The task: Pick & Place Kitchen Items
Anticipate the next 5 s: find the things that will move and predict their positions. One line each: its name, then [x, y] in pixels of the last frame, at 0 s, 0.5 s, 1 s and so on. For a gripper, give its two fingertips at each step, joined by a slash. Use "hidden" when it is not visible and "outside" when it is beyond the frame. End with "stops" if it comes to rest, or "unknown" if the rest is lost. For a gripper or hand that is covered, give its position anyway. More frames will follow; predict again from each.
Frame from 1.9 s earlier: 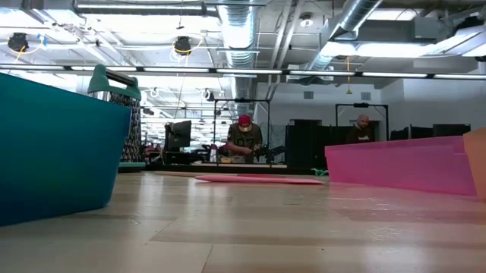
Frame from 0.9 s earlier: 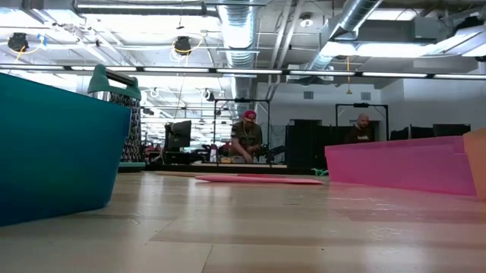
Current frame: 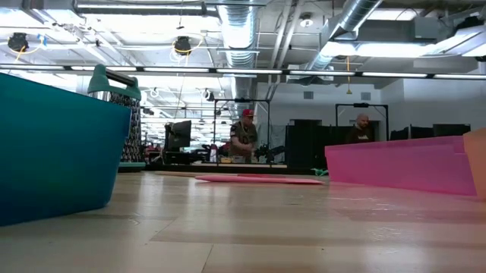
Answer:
robot's left gripper: outside outside outside outside outside outside outside [254, 15]/outside [253, 124]/[261, 120] [240, 163]/[247, 163] [237, 193]/[240, 195]

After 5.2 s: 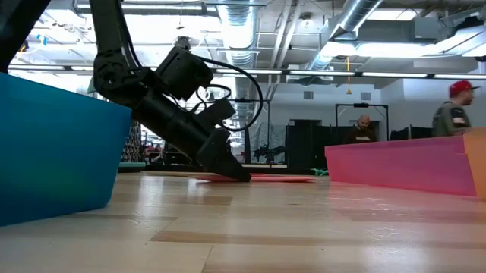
pink silicone spatula: [255, 179] [250, 172] [258, 165] [262, 180] [262, 180] [260, 180] [257, 179] [250, 149] [242, 34] hidden hidden
robot's left gripper: [238, 195]/[239, 195] [245, 155]/[245, 155] [249, 61]/[249, 61] [248, 101]/[249, 98] [216, 162]/[217, 163] [217, 181]/[218, 184] [216, 196]/[216, 197] [219, 167]/[220, 166] [218, 12]/[218, 9] outside outside
robot's right gripper: outside outside outside outside outside outside/[420, 1] outside/[423, 1] outside/[421, 1] outside/[413, 0] outside outside

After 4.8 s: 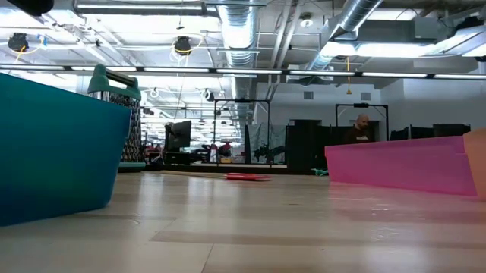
robot's left gripper: outside outside outside outside outside outside outside outside outside outside [232, 52]/[235, 33]

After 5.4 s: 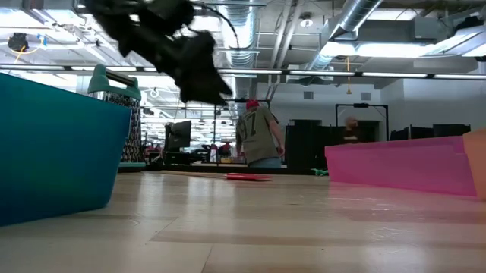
red spatula with wooden handle: [217, 175] [217, 175] [217, 175] [230, 176] [246, 178] [263, 179] [263, 179] [263, 179] [262, 180] [259, 181] [257, 182]
robot's left gripper: [227, 102]/[232, 92] [229, 134]/[232, 131] [218, 141]/[221, 142] [211, 176]/[211, 176] [221, 174]/[221, 174] [255, 96]/[256, 94] [236, 122]/[235, 116] [238, 173]/[239, 173] [233, 190]/[231, 194] [234, 179]/[234, 180] [227, 158]/[227, 158]

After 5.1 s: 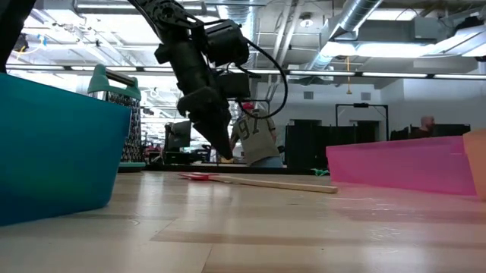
red spatula with wooden handle: [257, 183] [257, 183] [248, 184] [221, 181] [200, 173] [241, 159] [254, 180] stops
robot's left gripper: [229, 157]/[229, 157] [234, 156]/[225, 157] [223, 188]/[212, 190] [213, 192]/[210, 193] [222, 155]/[219, 155] [225, 24]/[225, 22] [225, 25]/[225, 23] [232, 144]/[236, 139] [240, 164]/[242, 162] [219, 191]/[218, 194] [205, 195]/[204, 196]

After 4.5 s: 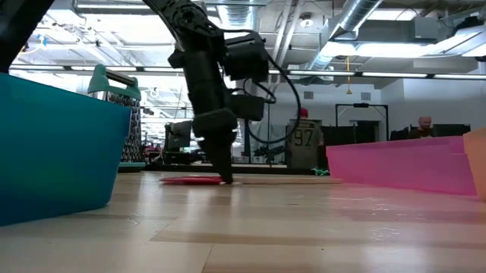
red spatula with wooden handle: [251, 180] [251, 181] [245, 163] hidden hidden hidden hidden hidden hidden hidden hidden
robot's left gripper: [219, 191]/[218, 194] [205, 195]/[204, 196] [207, 166]/[207, 166] [217, 107]/[217, 105] [200, 7]/[201, 3] outside outside outside outside outside outside

